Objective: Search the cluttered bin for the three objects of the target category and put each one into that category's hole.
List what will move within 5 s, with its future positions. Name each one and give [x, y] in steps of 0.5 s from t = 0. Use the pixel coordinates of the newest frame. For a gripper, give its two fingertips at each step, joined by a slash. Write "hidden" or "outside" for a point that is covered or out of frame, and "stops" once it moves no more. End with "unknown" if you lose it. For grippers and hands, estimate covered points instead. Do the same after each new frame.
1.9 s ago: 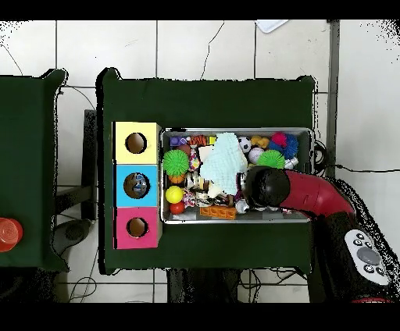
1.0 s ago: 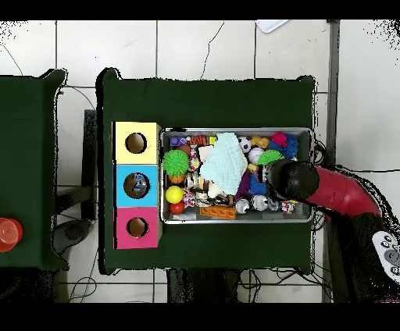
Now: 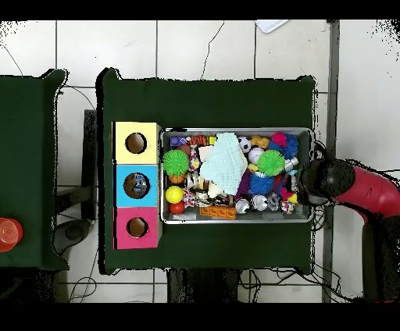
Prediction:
gripper: [290, 186]/[302, 186] [297, 209]/[309, 210] [283, 226]/[294, 227] [274, 224]/[285, 224] [268, 230]/[278, 229] [276, 227]/[288, 226] [277, 212]/[289, 212] [268, 202]/[279, 202] [264, 204]/[275, 203] [269, 203]/[281, 201] [275, 201]/[286, 198]

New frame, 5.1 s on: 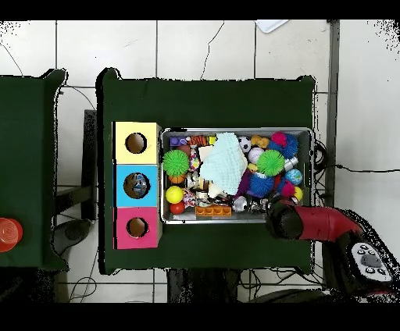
gripper: [275, 201]/[286, 198] [278, 200]/[284, 199] [278, 200]/[284, 199] [280, 196]/[280, 196] [276, 179]/[276, 179] [268, 176]/[268, 175] [254, 190]/[266, 188] [260, 197]/[271, 195] [269, 199]/[280, 198] [273, 204]/[284, 204] [269, 208]/[280, 207]

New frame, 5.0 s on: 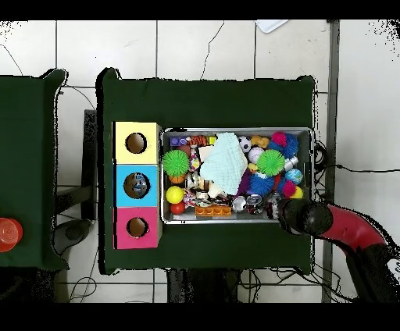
gripper: [269, 208]/[280, 207] [272, 205]/[283, 205] [274, 200]/[285, 200] [272, 197]/[283, 196] [270, 197]/[281, 195] [272, 195]/[283, 193] [269, 195]/[280, 194] [268, 196]/[279, 195] [266, 197]/[277, 196] [264, 197]/[274, 196] [262, 198]/[272, 197]

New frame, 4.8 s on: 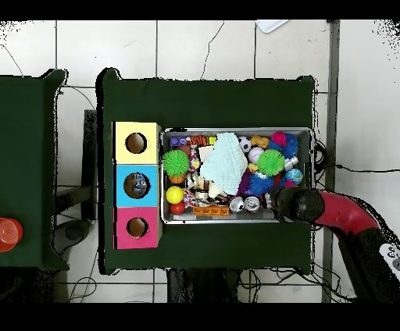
gripper: [263, 198]/[273, 196] [261, 199]/[272, 197] [260, 203]/[270, 201] [259, 205]/[270, 202] [266, 202]/[276, 199] [271, 200]/[275, 198] [271, 199]/[274, 198] [277, 186]/[281, 185] [274, 173]/[279, 173] [233, 164]/[238, 164] [190, 164]/[194, 164]

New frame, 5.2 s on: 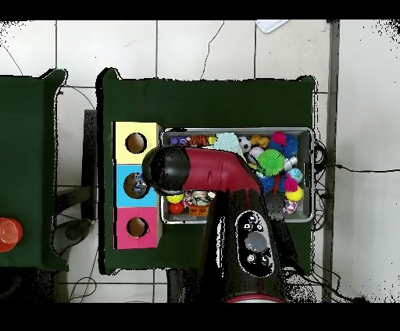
gripper: [174, 168]/[178, 168] [157, 170]/[162, 170] [153, 166]/[157, 167] [150, 167]/[155, 168] [137, 175]/[142, 176] [138, 178]/[143, 179] [135, 175]/[148, 179] [137, 174]/[149, 178] [134, 179]/[146, 183] [127, 183]/[139, 188] [126, 179]/[139, 183]

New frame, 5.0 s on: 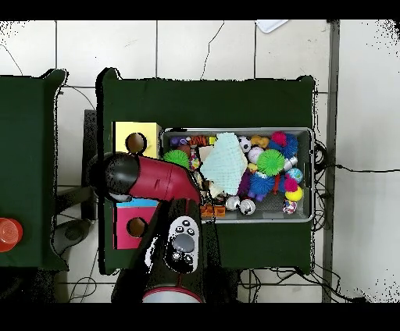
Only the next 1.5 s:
gripper: [126, 179]/[139, 183] [115, 177]/[128, 182] [107, 177]/[120, 182] [121, 175]/[134, 180]

